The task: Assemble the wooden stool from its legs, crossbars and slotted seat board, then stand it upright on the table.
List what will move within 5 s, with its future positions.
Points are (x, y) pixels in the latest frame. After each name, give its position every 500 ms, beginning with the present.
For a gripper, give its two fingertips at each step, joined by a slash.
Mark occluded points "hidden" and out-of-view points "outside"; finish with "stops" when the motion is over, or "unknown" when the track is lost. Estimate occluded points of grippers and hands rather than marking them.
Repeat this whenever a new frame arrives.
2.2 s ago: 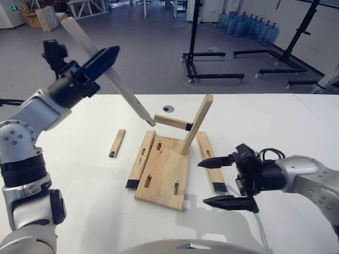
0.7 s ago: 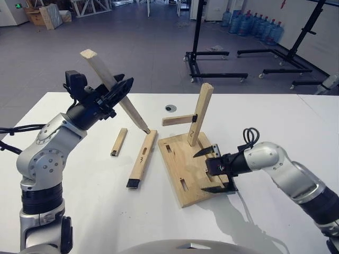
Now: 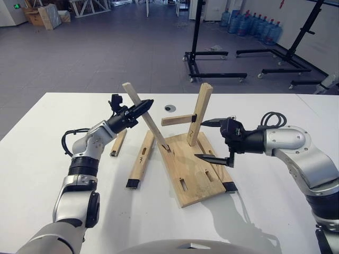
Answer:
plain wooden leg: (147, 117) (149, 117) (151, 118) (154, 118) (155, 119) (156, 119) (157, 121) (157, 122) stops
left gripper: (154, 100)/(147, 100) (157, 102)/(151, 101) (161, 104)/(156, 102) (164, 106)/(160, 103) (166, 108)/(161, 104) (167, 110)/(163, 105) (168, 113)/(164, 108) (170, 116)/(166, 110) (171, 119)/(167, 112) (172, 121)/(168, 113) (172, 121)/(168, 114)
right gripper: (200, 124)/(194, 155) (196, 127)/(191, 157) (192, 129)/(187, 160) (189, 132)/(184, 162) (187, 133)/(182, 164) (185, 133)/(181, 165) (184, 134)/(179, 165) (183, 134)/(178, 165) (182, 134)/(177, 166) (185, 117)/(177, 150) (193, 74)/(176, 110)

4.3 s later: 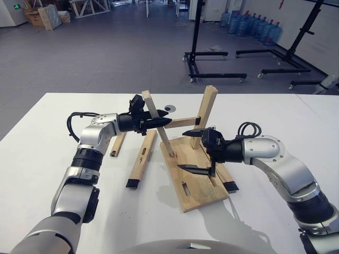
left gripper: (172, 120)/(168, 113) (172, 121)/(168, 114) (173, 122)/(168, 115) (174, 122)/(170, 115) (175, 122)/(171, 115) (176, 122)/(173, 115) (178, 124)/(174, 116) (178, 127)/(173, 118) (169, 132)/(160, 120) (128, 124)/(111, 116) (123, 131)/(107, 128)
right gripper: (182, 134)/(177, 166) (190, 91)/(176, 126) (198, 49)/(176, 87) (197, 41)/(175, 79) (194, 42)/(175, 78) (191, 43)/(174, 78) (191, 64)/(177, 94) (191, 81)/(179, 108) (192, 82)/(180, 108) (231, 26)/(198, 57) (262, 25)/(225, 42)

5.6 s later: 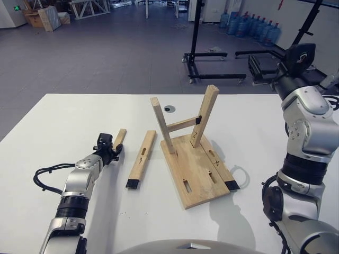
wooden crossbar with black tip: (119, 142) (105, 111) (129, 53) (164, 29) (174, 34) (177, 36) (180, 37) (181, 40) (212, 52) (255, 114) (239, 138)
left gripper: (122, 145)/(112, 144) (109, 115)/(98, 114) (133, 61)/(120, 58) (168, 38)/(155, 32) (177, 45)/(165, 39) (179, 47)/(167, 41) (180, 48)/(169, 41) (181, 55)/(169, 46) (142, 38)/(124, 32) (93, 77)/(86, 81) (104, 83)/(90, 92)
right gripper: (280, 59)/(251, 55) (286, 59)/(258, 58) (236, 37)/(222, 24) (186, 30)/(179, 1) (183, 31)/(173, 0) (185, 26)/(172, 1) (185, 22)/(174, 11) (187, 22)/(176, 17) (219, 32)/(209, 30) (260, 101)/(252, 99) (244, 125)/(236, 123)

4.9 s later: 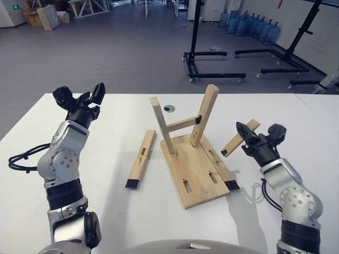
wooden crossbar with black tip: (240, 138) (233, 139) (227, 140) stops
left gripper: (103, 83)/(89, 92) (107, 83)/(93, 91) (110, 83)/(96, 91) (111, 84)/(98, 91) (113, 84)/(99, 90) (114, 84)/(100, 90) (113, 82)/(98, 89) (112, 81)/(97, 87) (112, 83)/(97, 89) (121, 141)/(100, 144) (131, 138)/(110, 140)
right gripper: (245, 124)/(237, 122) (238, 126)/(231, 124) (232, 128)/(225, 126) (228, 126)/(222, 125) (227, 126)/(220, 126) (231, 122)/(221, 123) (263, 74)/(244, 75) (261, 78)/(241, 82) (271, 81)/(248, 81) (255, 171)/(238, 173) (238, 164)/(218, 168)

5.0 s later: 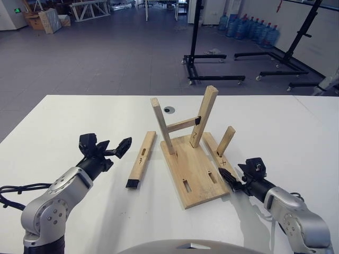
slotted wooden seat board: (194, 170) (194, 170) (194, 170) (194, 170) (194, 170) (194, 170) (194, 170) (194, 170) (194, 170) (194, 170) (185, 169)
wooden crossbar with black tip: (226, 141) (228, 140) (229, 133) (224, 102) (219, 71) (215, 59) (212, 62) (208, 64) (202, 85) (196, 112) (183, 121)
wooden leg marked 4: (223, 161) (226, 160) (223, 153) (199, 124) (175, 96) (164, 86) (163, 88) (161, 90) (161, 106) (161, 125) (151, 128)
left gripper: (131, 138)/(110, 140) (131, 133)/(109, 136) (134, 123)/(114, 128) (152, 95)/(143, 105) (169, 66)/(172, 82) (176, 56)/(182, 72) (175, 58)/(179, 72) (173, 60)/(176, 71) (176, 83)/(174, 86) (179, 111)/(173, 105) (170, 121)/(163, 111)
right gripper: (238, 164)/(218, 168) (240, 166)/(224, 169) (238, 163)/(225, 167) (222, 145)/(211, 151) (207, 127)/(196, 136) (199, 120)/(189, 130) (198, 120)/(188, 131) (197, 121)/(187, 131) (210, 135)/(200, 149) (226, 152)/(215, 171) (234, 160)/(220, 179)

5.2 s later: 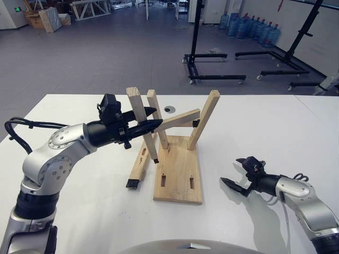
wooden crossbar with black tip: (176, 120) (184, 146) (186, 153) (186, 155) (187, 156) (189, 162) (192, 169) (193, 171) stops
wooden leg marked 4: (144, 125) (151, 147) (154, 152) (155, 154) (156, 155) (157, 161) (159, 169) (159, 172) stops
left gripper: (163, 121)/(157, 109) (168, 144)/(166, 131) (171, 152)/(169, 138) (172, 154)/(170, 140) (173, 156)/(171, 142) (165, 170)/(163, 150) (155, 186)/(151, 160) (148, 175)/(135, 160) (147, 166)/(129, 161) (147, 168)/(134, 165) (143, 166)/(132, 162)
right gripper: (236, 160)/(220, 178) (226, 156)/(212, 174) (223, 157)/(210, 175) (220, 157)/(208, 176) (218, 156)/(206, 175) (218, 156)/(205, 175) (217, 157)/(204, 175) (224, 159)/(208, 175) stops

